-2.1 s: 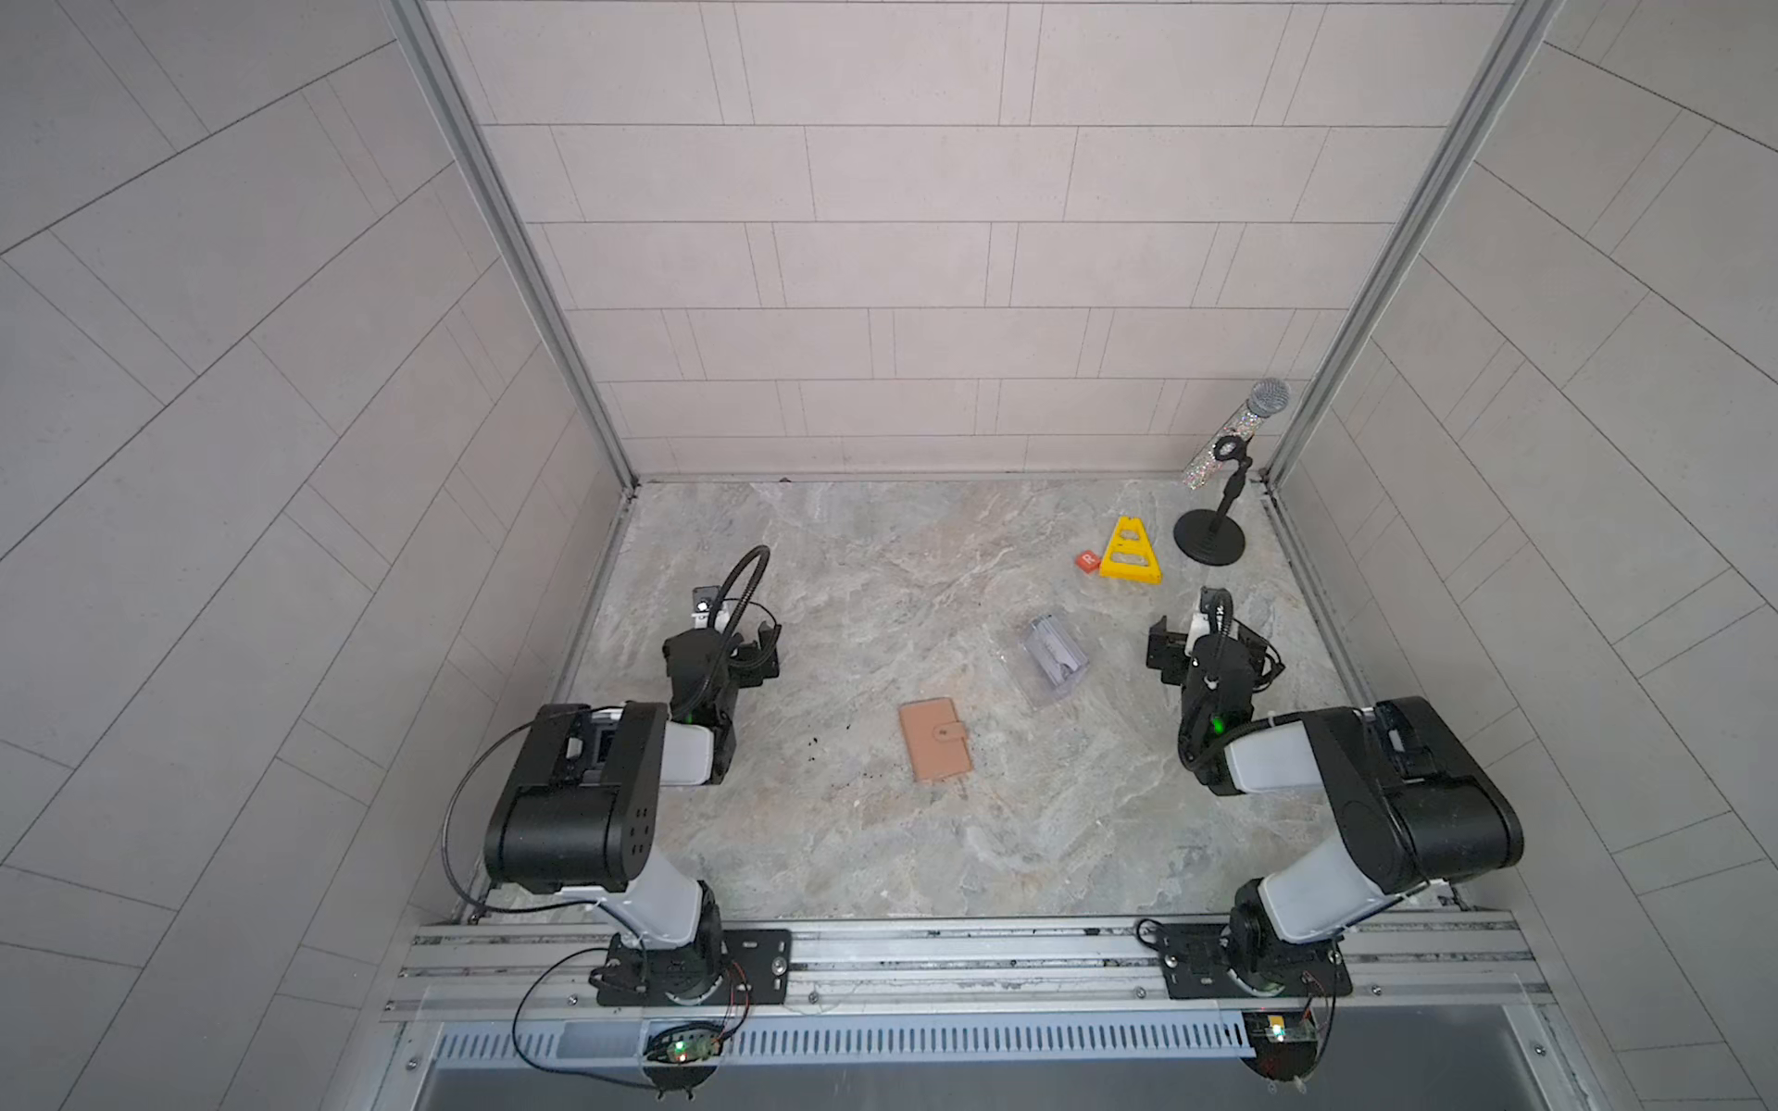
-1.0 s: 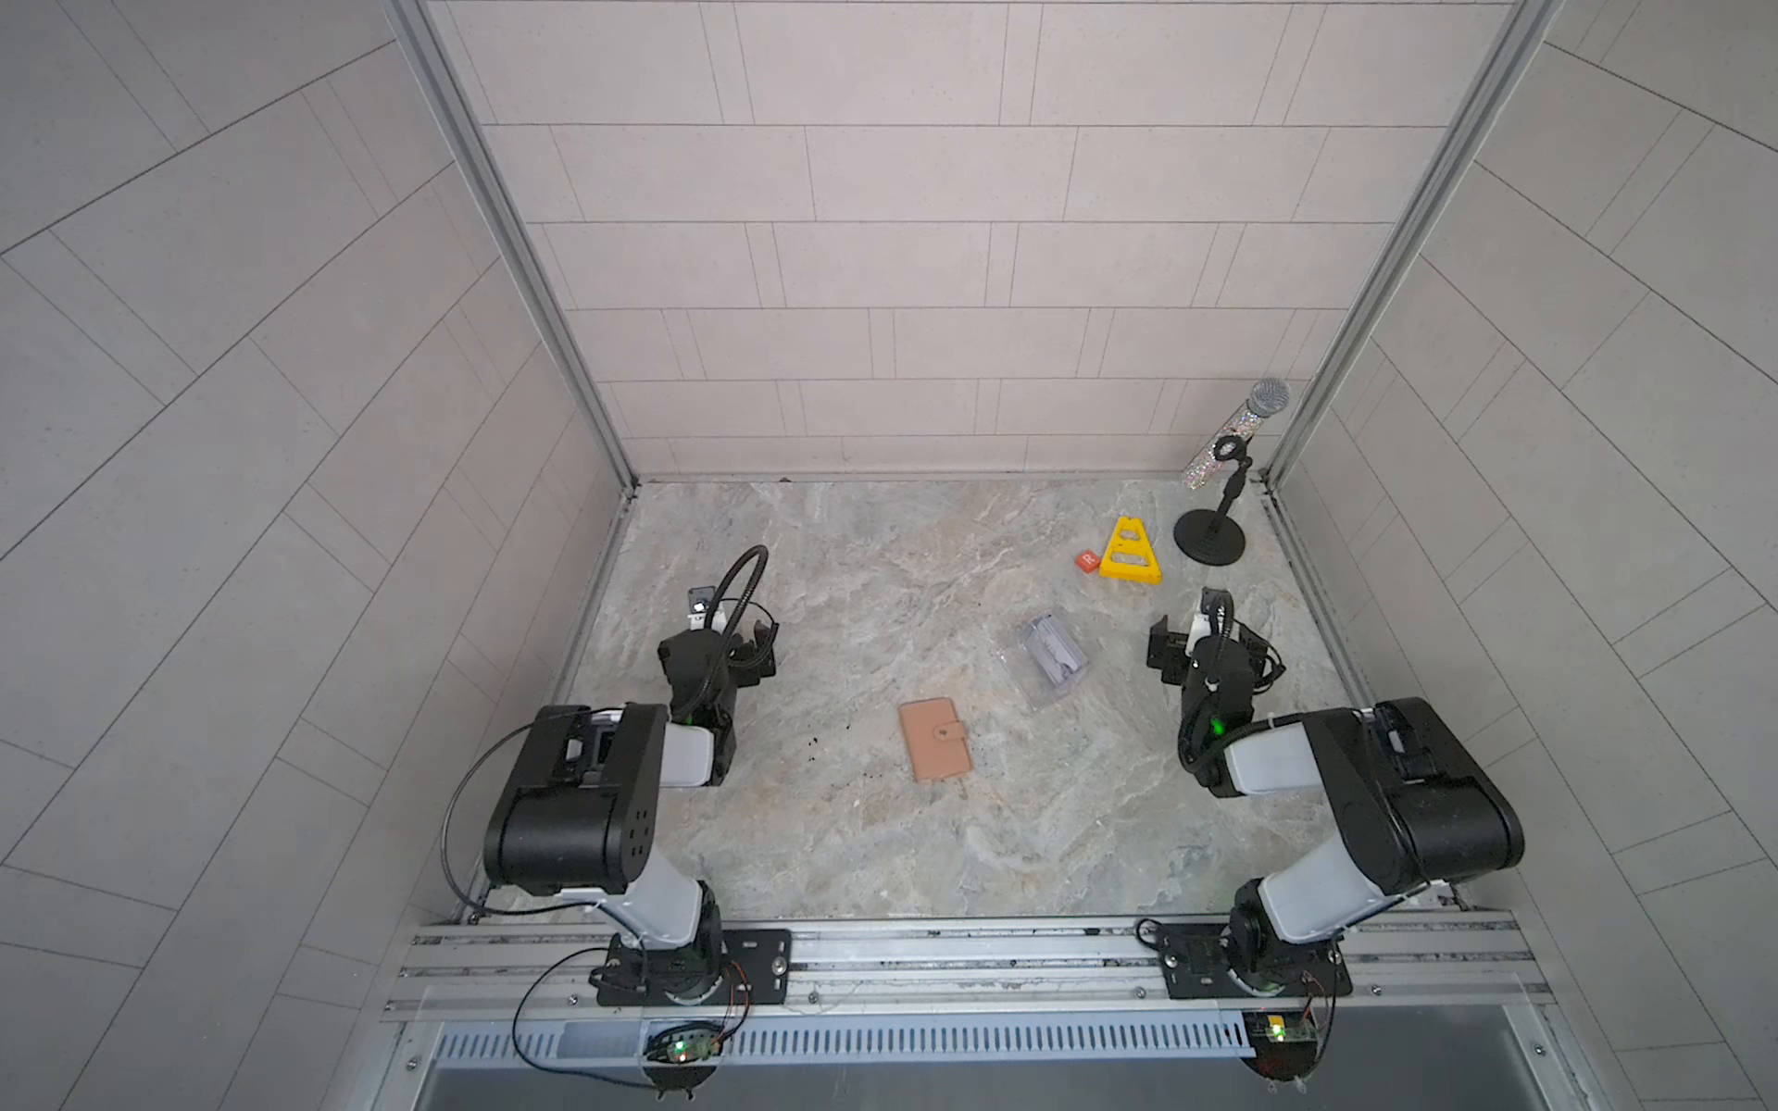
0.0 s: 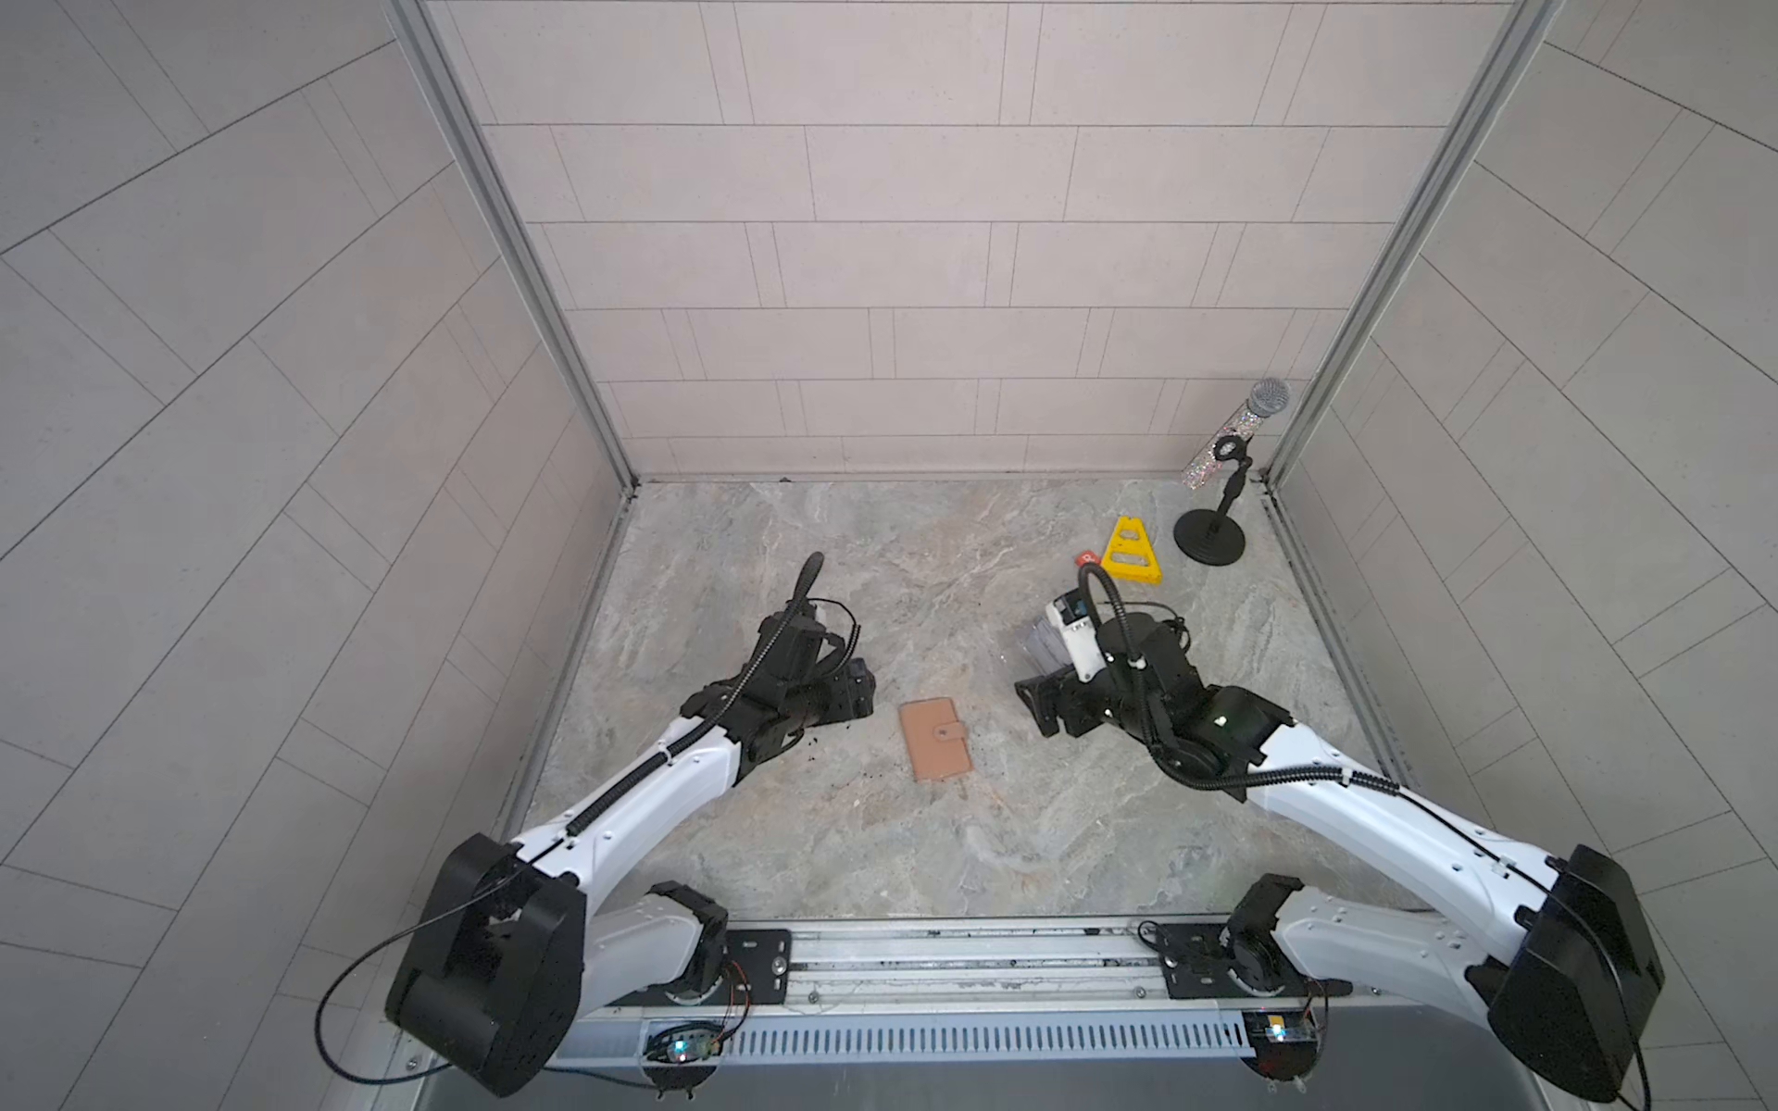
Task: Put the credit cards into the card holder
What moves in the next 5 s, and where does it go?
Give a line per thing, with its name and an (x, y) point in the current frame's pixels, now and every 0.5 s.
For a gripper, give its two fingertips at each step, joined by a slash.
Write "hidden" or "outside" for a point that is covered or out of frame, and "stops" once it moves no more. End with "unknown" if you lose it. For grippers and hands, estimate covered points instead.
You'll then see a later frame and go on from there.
left gripper: (870, 700)/(861, 675) (900, 736)/(886, 705) (917, 730)/(900, 708) (921, 730)/(909, 715) (920, 733)/(911, 721) (918, 733)/(911, 722) (916, 740)/(910, 729) (915, 749)/(909, 738) (918, 745)/(913, 732) (924, 738)/(921, 725) (929, 736)/(927, 723)
right gripper: (1042, 730)/(1020, 689) (986, 786)/(964, 747) (944, 758)/(925, 730) (944, 761)/(930, 733) (944, 759)/(931, 731) (938, 761)/(925, 732) (952, 760)/(938, 730) (975, 758)/(962, 724) (986, 754)/(977, 718) (980, 735)/(972, 709) (964, 715)/(956, 702)

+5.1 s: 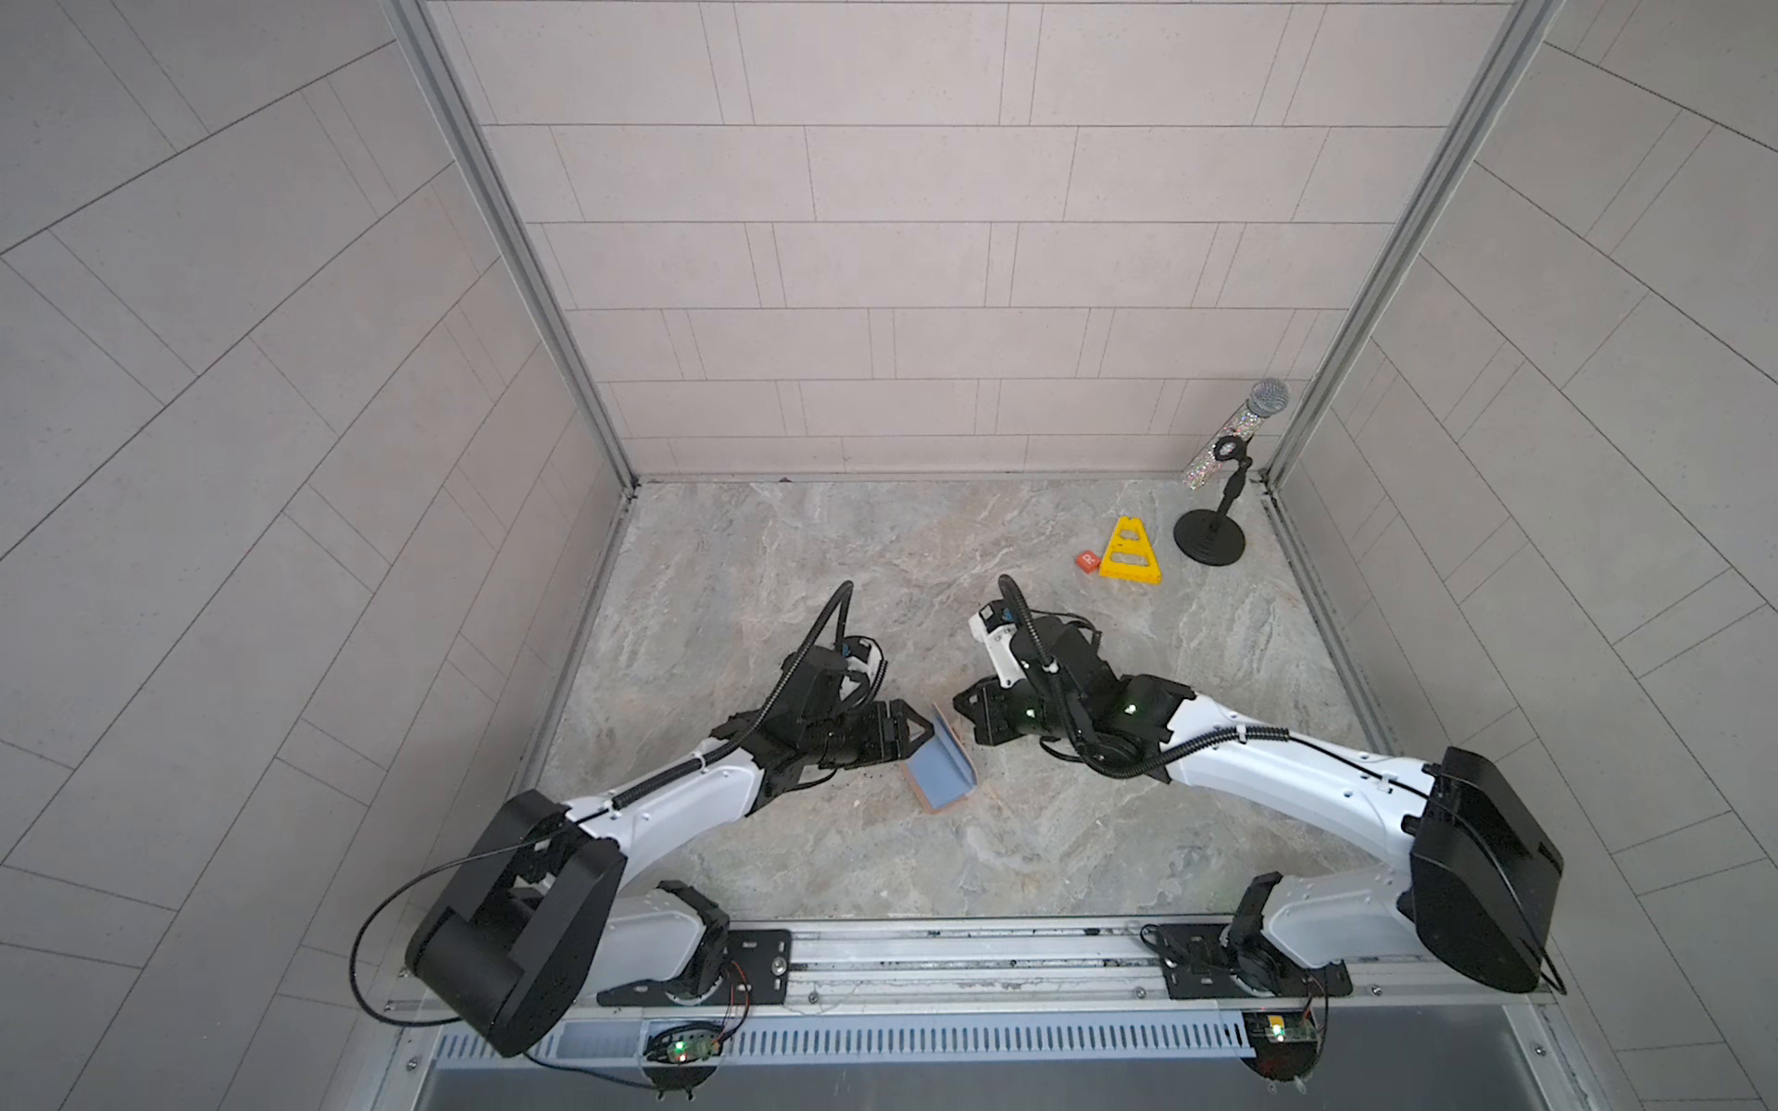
left gripper: (931, 736)/(928, 722) (931, 742)/(927, 729) (937, 748)/(933, 739) (941, 756)/(936, 747) (940, 762)/(936, 752) (936, 766)/(933, 755) (920, 765)/(918, 752) (904, 763)/(901, 749) (908, 765)/(906, 752) (919, 770)/(916, 759) (926, 774)/(923, 763)
right gripper: (961, 711)/(953, 700) (957, 710)/(950, 699) (980, 713)/(974, 700) (1002, 725)/(996, 711) (1013, 743)/(1008, 730) (1012, 756)/(1007, 743) (963, 746)/(959, 733) (914, 736)/(911, 726) (920, 739)/(916, 730) (938, 743)/(933, 732) (961, 745)/(958, 733)

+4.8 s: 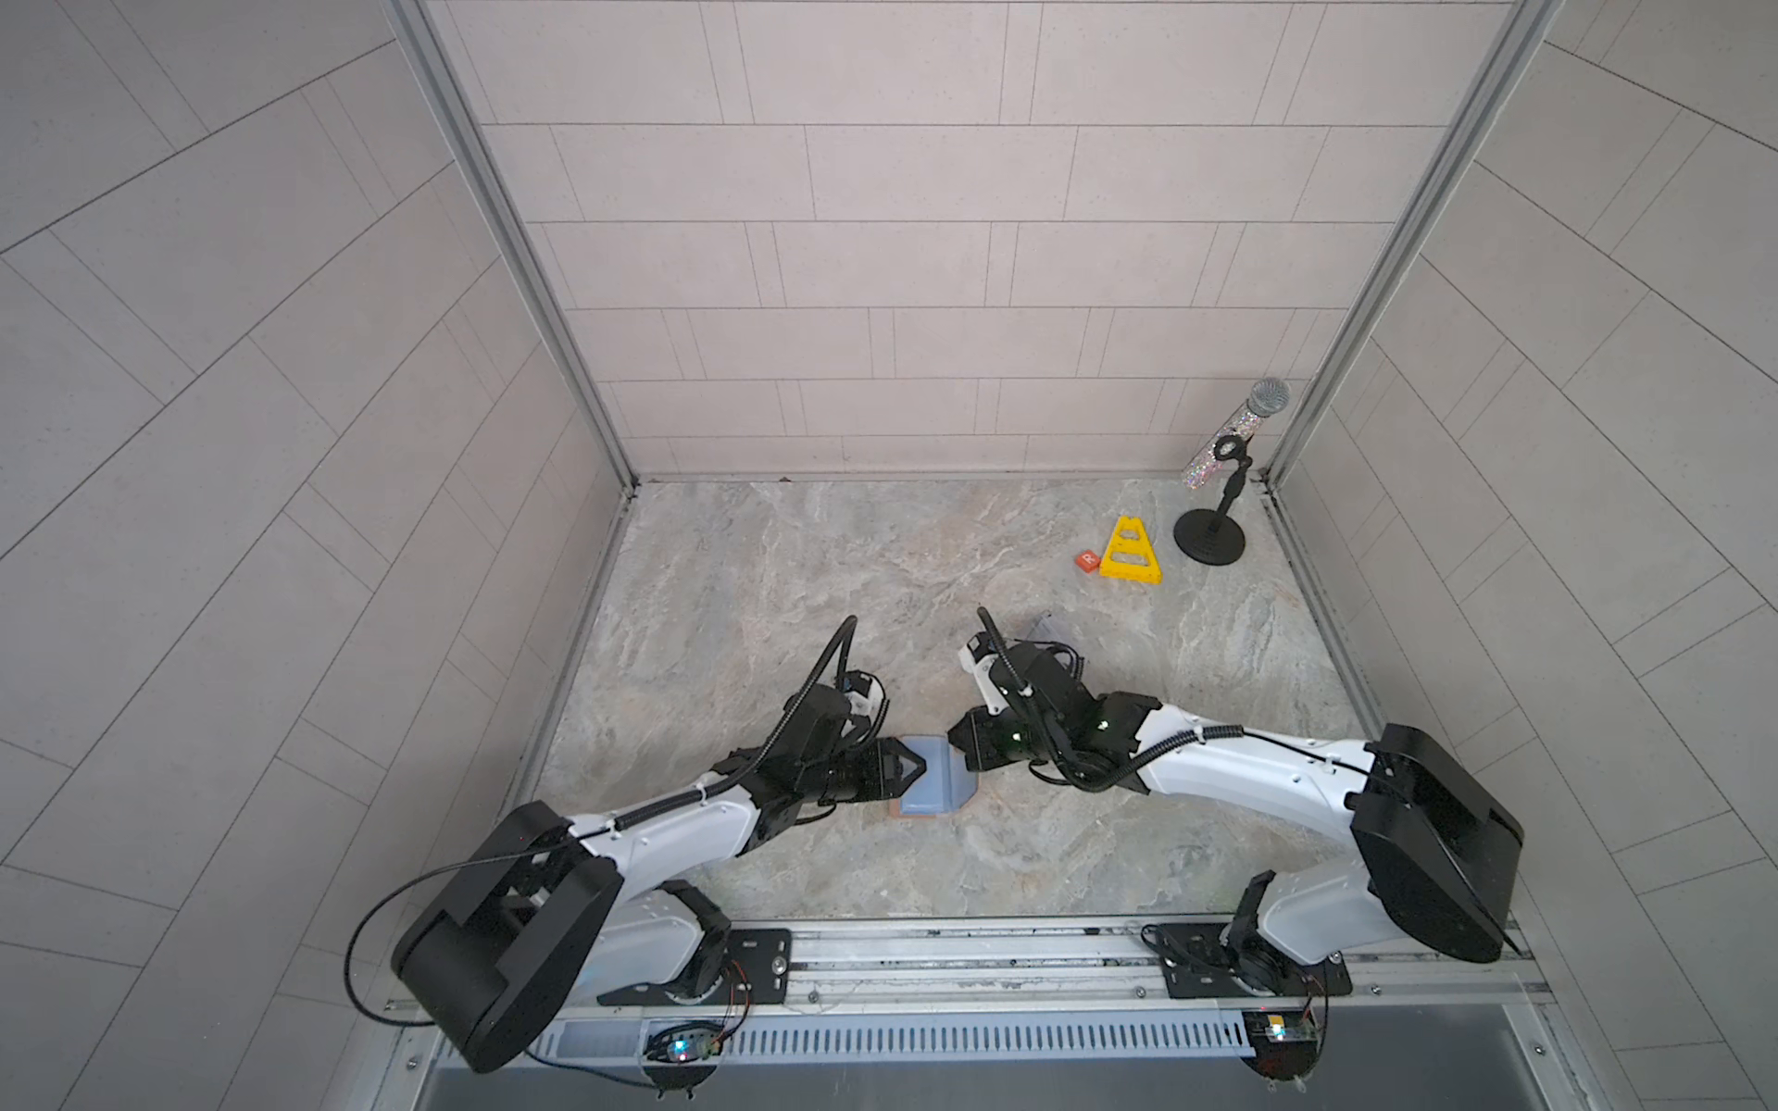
right gripper: (950, 744)/(947, 733) (978, 747)/(973, 733) (1024, 745)/(1011, 711) (980, 764)/(966, 741) (958, 783)/(946, 763) (964, 786)/(953, 760) (976, 793)/(967, 769) (969, 789)/(961, 775) (966, 792)/(957, 778) (959, 794)/(951, 780) (951, 790)/(942, 778)

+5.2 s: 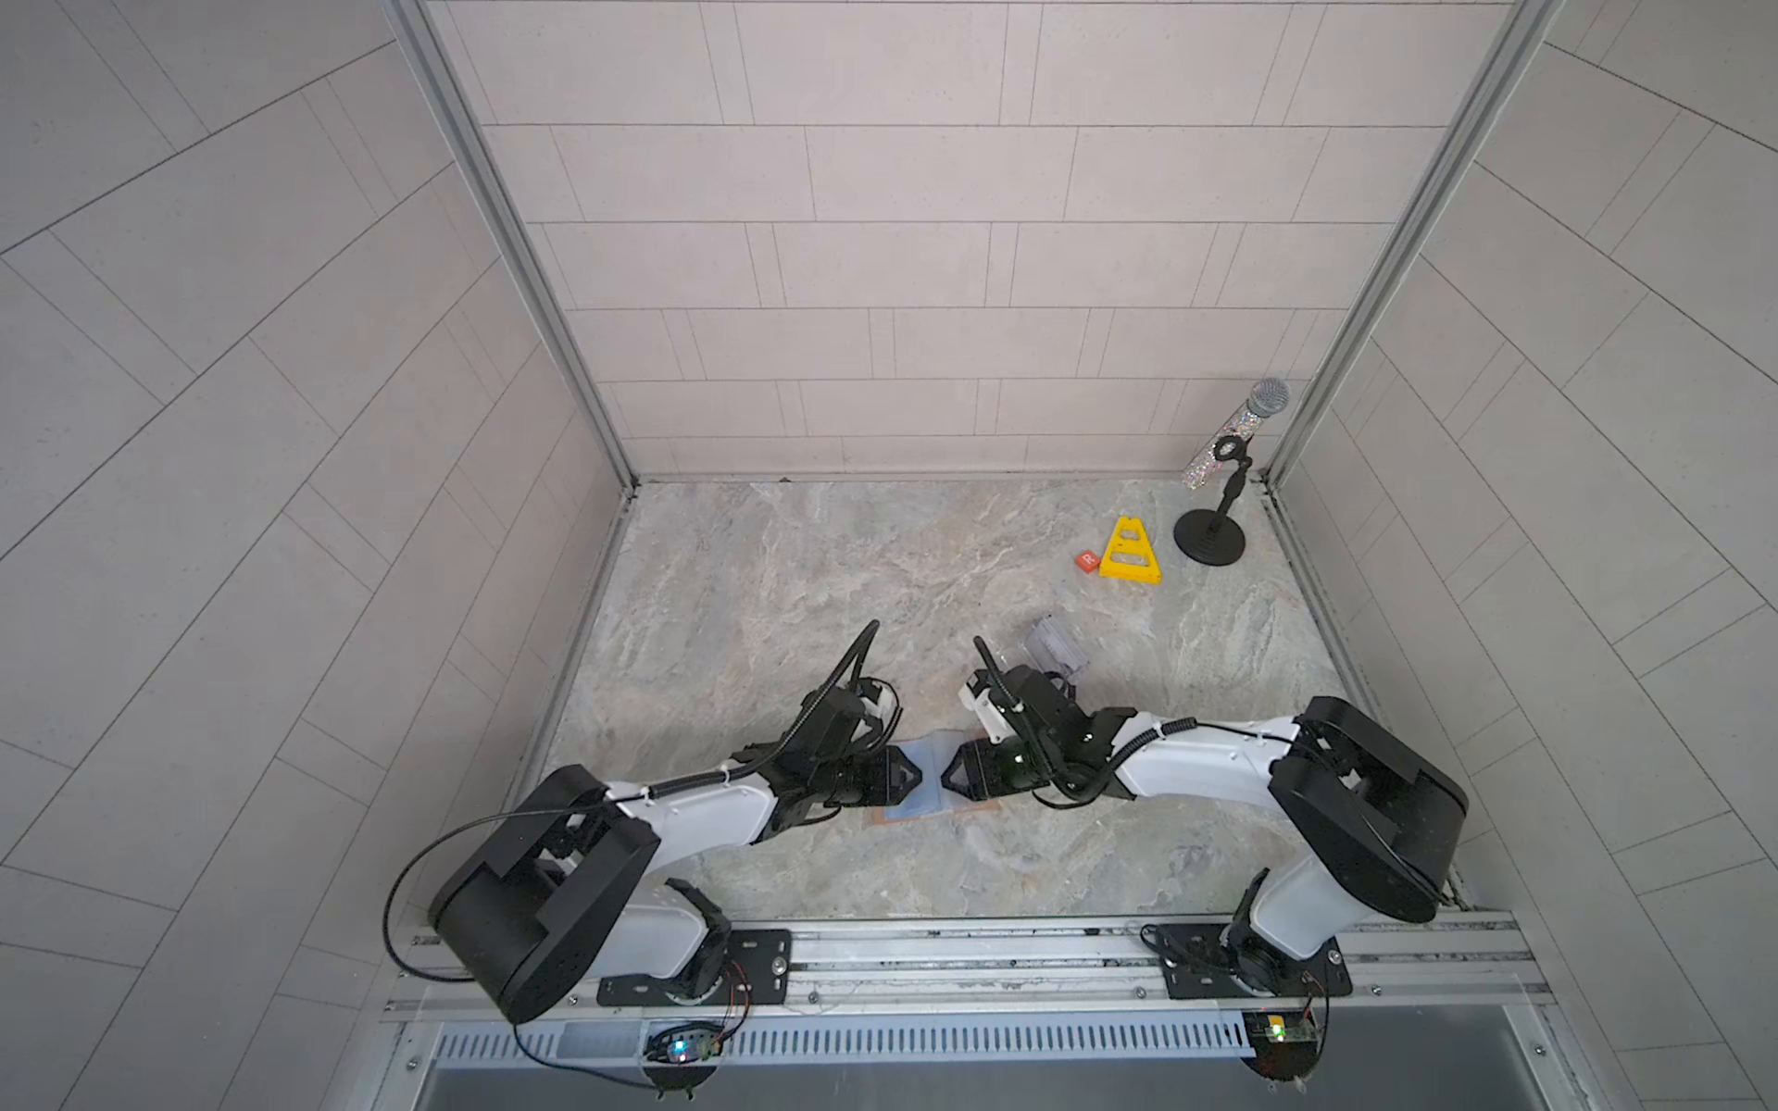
left gripper: (922, 778)/(920, 767) (921, 779)/(918, 768) (910, 774)/(907, 761) (913, 743)/(910, 728) (931, 700)/(928, 683) (964, 684)/(959, 665) (997, 668)/(991, 646) (1031, 653)/(1022, 628) stops
right gripper: (947, 789)/(939, 778) (928, 784)/(923, 776) (922, 780)/(916, 772) (975, 730)/(968, 719) (1067, 650)/(1058, 636) stops

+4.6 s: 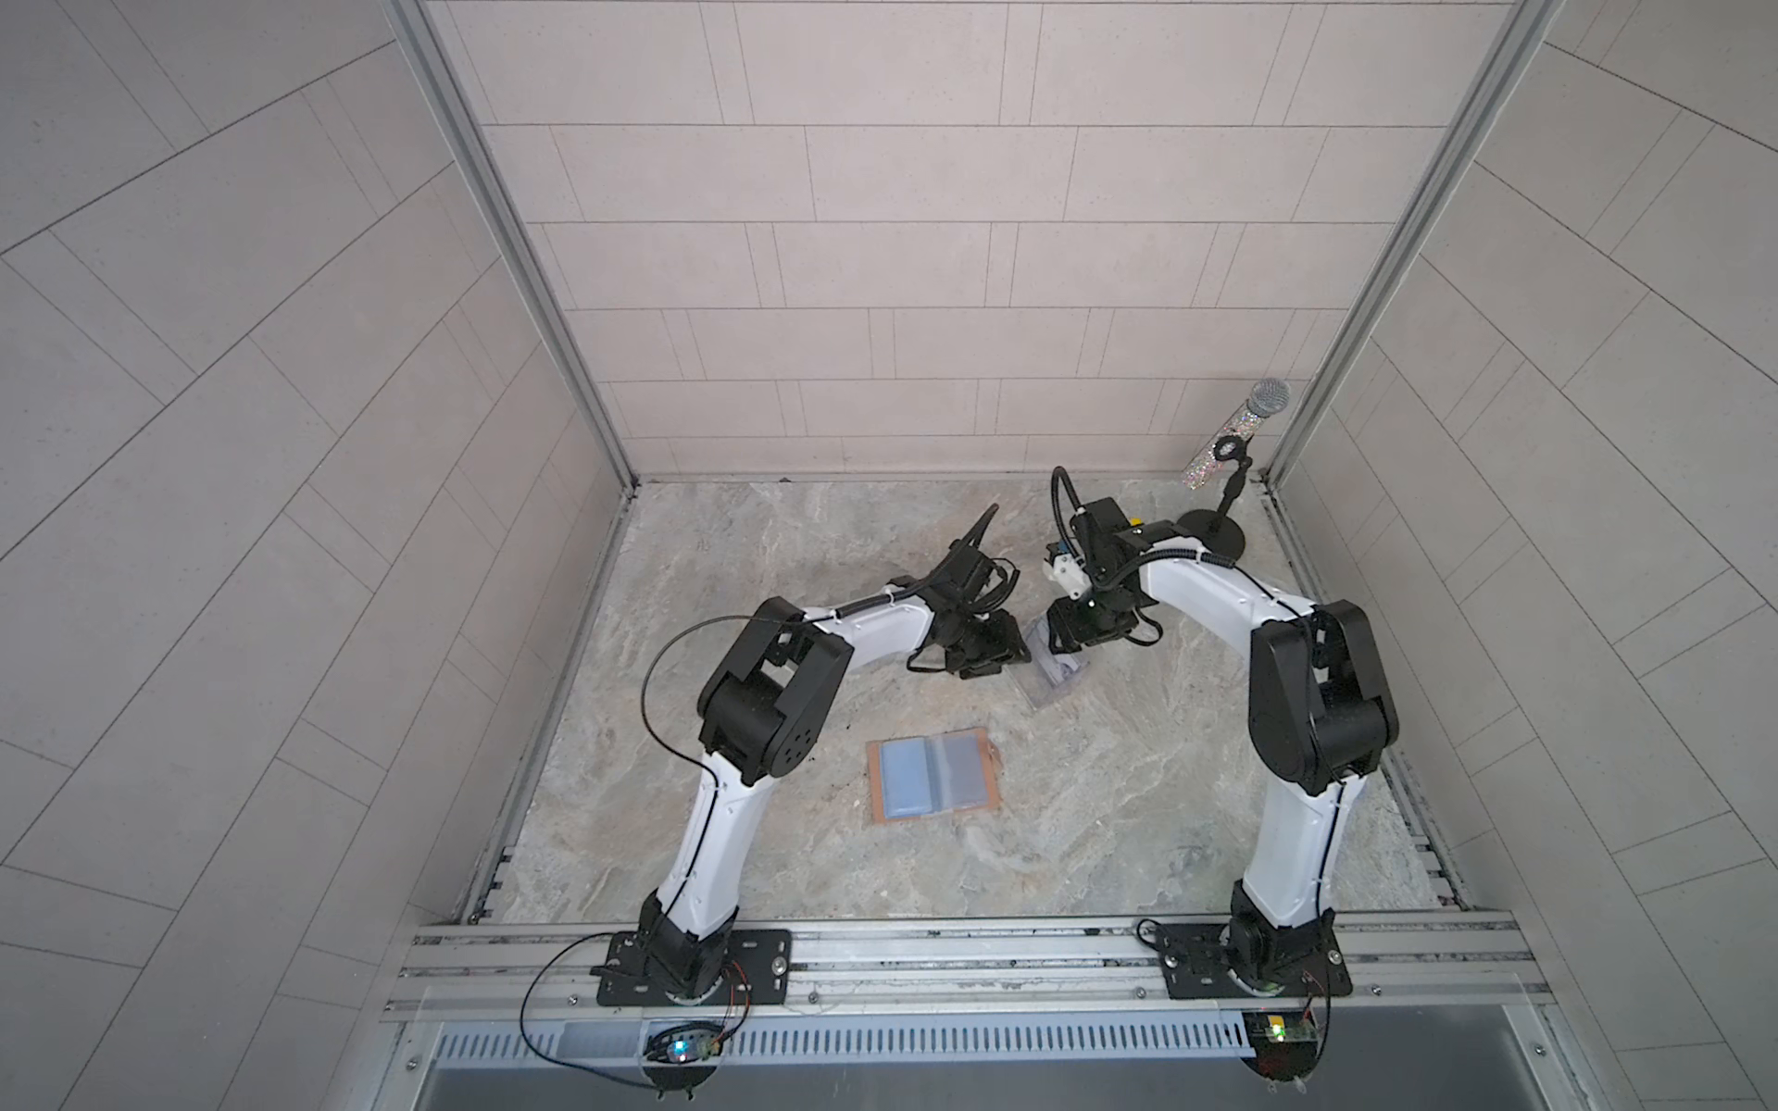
white patterned credit card: (1056, 647) (1057, 647) (1058, 647) (1060, 646) (1063, 642) (1072, 626) (1063, 628) (1027, 668) (972, 723) (957, 749) (951, 759)
left gripper: (1028, 661)/(1020, 639) (1028, 661)/(1020, 639) (1028, 661)/(1020, 639) (1028, 661)/(1020, 639) (1029, 660)/(1021, 638) (1037, 648)/(1029, 628) (1004, 651)/(997, 636) (946, 701)/(940, 687) (916, 752)/(911, 738) (911, 770)/(906, 756) (909, 779)/(903, 767)
right gripper: (1058, 653)/(1050, 642) (1061, 650)/(1053, 640) (1063, 648)/(1055, 639) (1065, 646)/(1057, 637) (1070, 640)/(1061, 632) (1082, 619)/(1074, 611) (1068, 628)/(1063, 619) (1033, 671)/(1027, 663) (978, 723)/(972, 717) (958, 747)/(952, 739) (951, 754)/(948, 748)

